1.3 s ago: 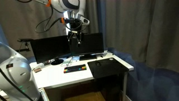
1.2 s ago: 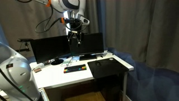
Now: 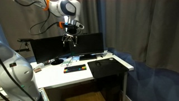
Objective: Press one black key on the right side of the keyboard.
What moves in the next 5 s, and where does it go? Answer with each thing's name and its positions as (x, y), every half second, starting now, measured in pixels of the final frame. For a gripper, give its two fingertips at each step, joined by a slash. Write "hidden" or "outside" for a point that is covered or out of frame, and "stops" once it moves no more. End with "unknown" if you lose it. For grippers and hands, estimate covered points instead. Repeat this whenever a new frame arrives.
gripper: (74, 49)/(66, 47) (70, 54)/(61, 52) (78, 54)/(70, 54) (80, 55)/(72, 56) (80, 56)/(73, 56) (80, 58)/(75, 58) (79, 60)/(78, 60) (81, 63)/(81, 63) (81, 65)/(81, 65) (82, 65)/(82, 65) (83, 65)/(83, 65)

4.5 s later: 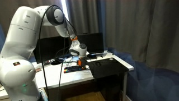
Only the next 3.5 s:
gripper: (82, 65)/(82, 65) (83, 65)/(83, 65) (84, 66)/(84, 66) (84, 66)/(84, 66) (84, 64)/(84, 64) (84, 63)/(83, 63) (84, 57)/(79, 57) (82, 51)/(75, 51)

